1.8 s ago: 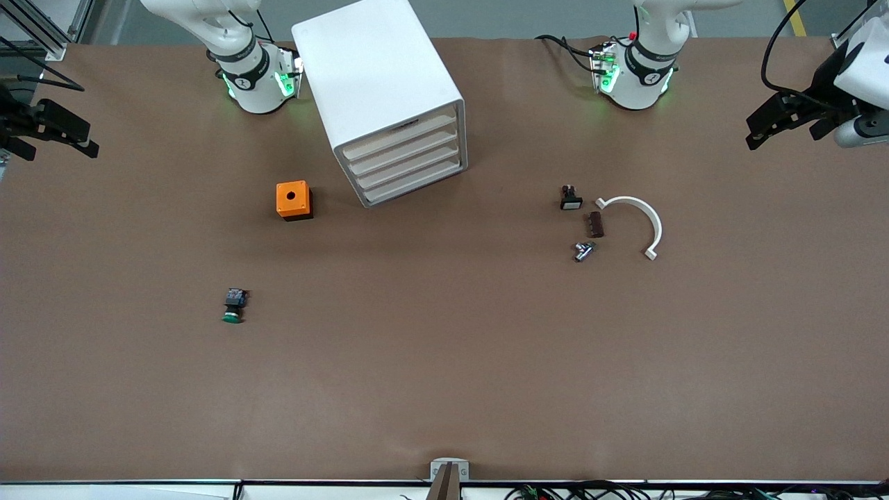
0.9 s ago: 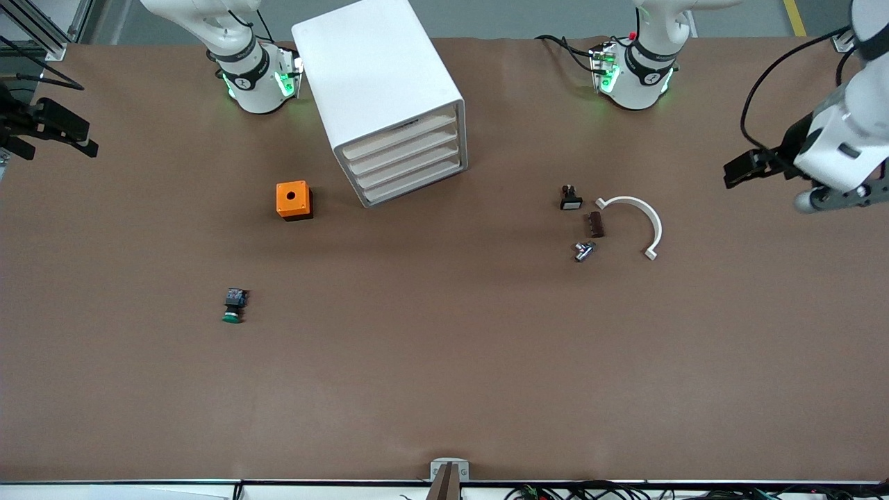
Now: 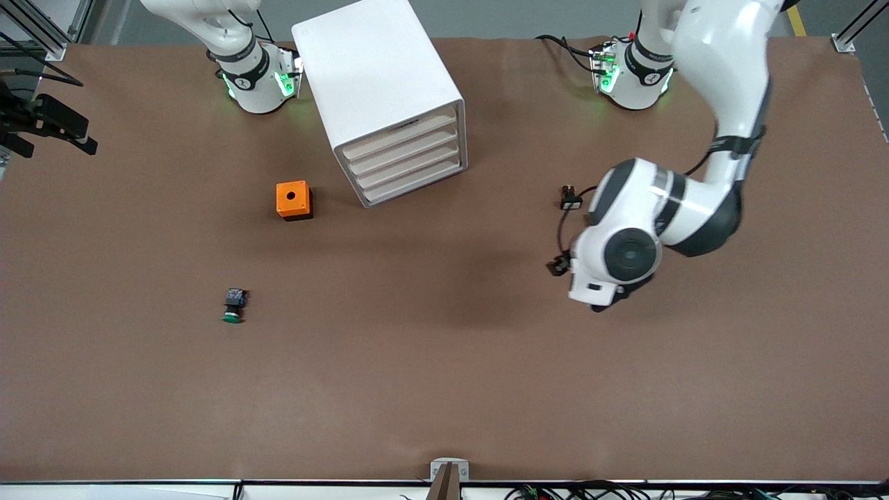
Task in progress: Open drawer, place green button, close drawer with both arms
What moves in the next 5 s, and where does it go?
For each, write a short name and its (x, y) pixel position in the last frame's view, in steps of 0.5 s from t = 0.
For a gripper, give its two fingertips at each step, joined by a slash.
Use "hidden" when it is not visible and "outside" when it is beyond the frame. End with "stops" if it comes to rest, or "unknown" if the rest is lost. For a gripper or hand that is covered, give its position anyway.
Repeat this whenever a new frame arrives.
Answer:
green push button: (235, 306) (235, 306) (235, 306) (235, 306) (235, 306) (235, 306) (235, 306) (235, 306) (235, 305) (239, 298) (303, 260)
white drawer: (397, 144) (397, 144) (397, 144) (397, 144) (397, 144) (397, 144) (409, 165) (420, 189) stops
robot's left gripper: (560, 260)/(595, 237) (467, 241)/(488, 209) (432, 216)/(438, 181) (421, 197)/(416, 170) (411, 177)/(405, 160) (408, 168)/(407, 164) (423, 196)/(422, 192) (437, 221)/(436, 213) (452, 247)/(448, 223) (517, 283)/(513, 245) (564, 301)/(577, 258)
robot's right gripper: (34, 152)/(93, 149) (29, 150)/(89, 147) (30, 152)/(90, 149) (38, 163)/(95, 162) (83, 231)/(130, 232) (128, 274)/(170, 277) (183, 295)/(219, 299) (212, 306)/(246, 311) (223, 302)/(252, 306) (233, 292)/(247, 296) (290, 257)/(304, 265)

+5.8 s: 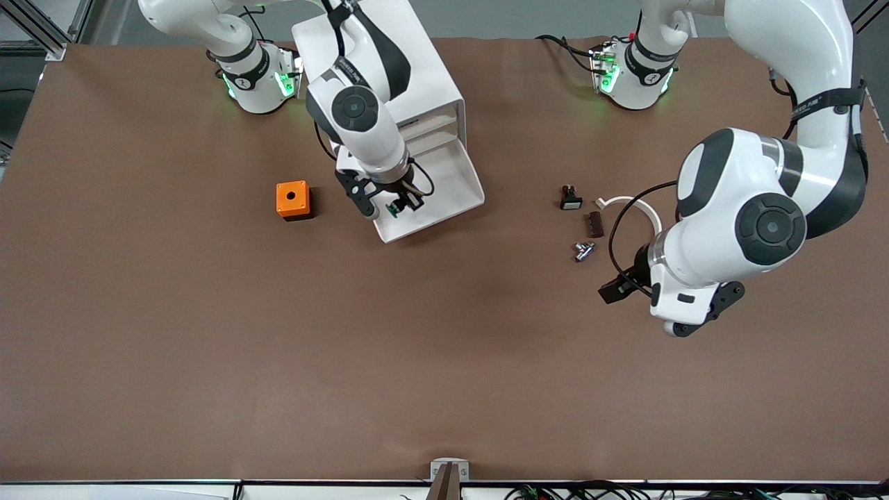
green push button: (400, 203) (417, 196) (421, 201) (422, 203) (422, 203) (420, 201) hidden hidden hidden hidden hidden
white drawer: (420, 189) (420, 189) (420, 189) (420, 189) (419, 189) (412, 176) (400, 151) (398, 145) stops
robot's left gripper: (607, 290)/(645, 263) (544, 291)/(584, 273) (493, 276)/(533, 265) (456, 259)/(494, 253) (435, 240)/(472, 235) (418, 219)/(453, 212) (400, 192)/(434, 183) (396, 185)/(429, 173) (451, 261)/(483, 240) (585, 309)/(625, 285) (718, 274)/(771, 255)
robot's right gripper: (404, 194)/(414, 206) (424, 185)/(431, 198) (425, 191)/(432, 204) (410, 187)/(430, 216) (330, 212)/(367, 235) (199, 243)/(243, 254) (121, 244)/(167, 246) (84, 234)/(133, 232) (79, 239)/(129, 238) (63, 236)/(114, 235) (40, 210)/(95, 210)

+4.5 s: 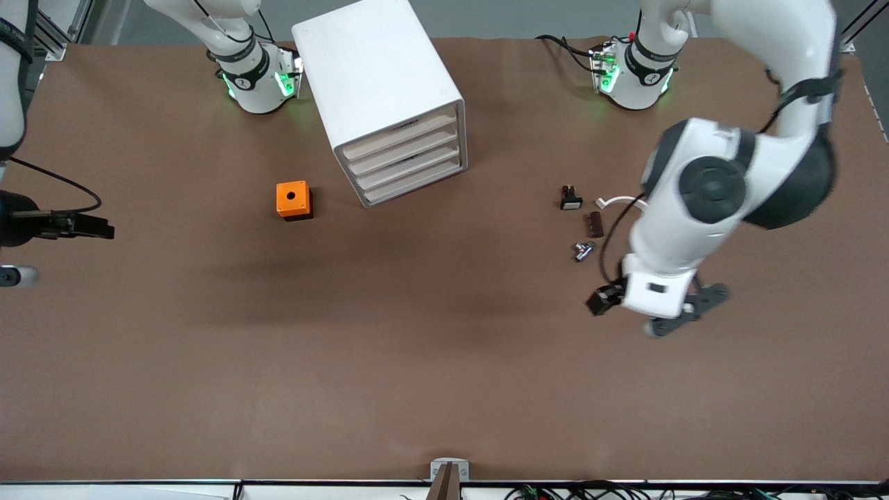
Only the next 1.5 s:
robot's left gripper: (599, 310)/(641, 286) (725, 267)/(779, 249) (738, 180)/(797, 171) (737, 142)/(797, 136)
robot's right gripper: (59, 234)/(111, 233) (39, 209)/(95, 208) (27, 182)/(87, 181) (19, 163)/(76, 163)

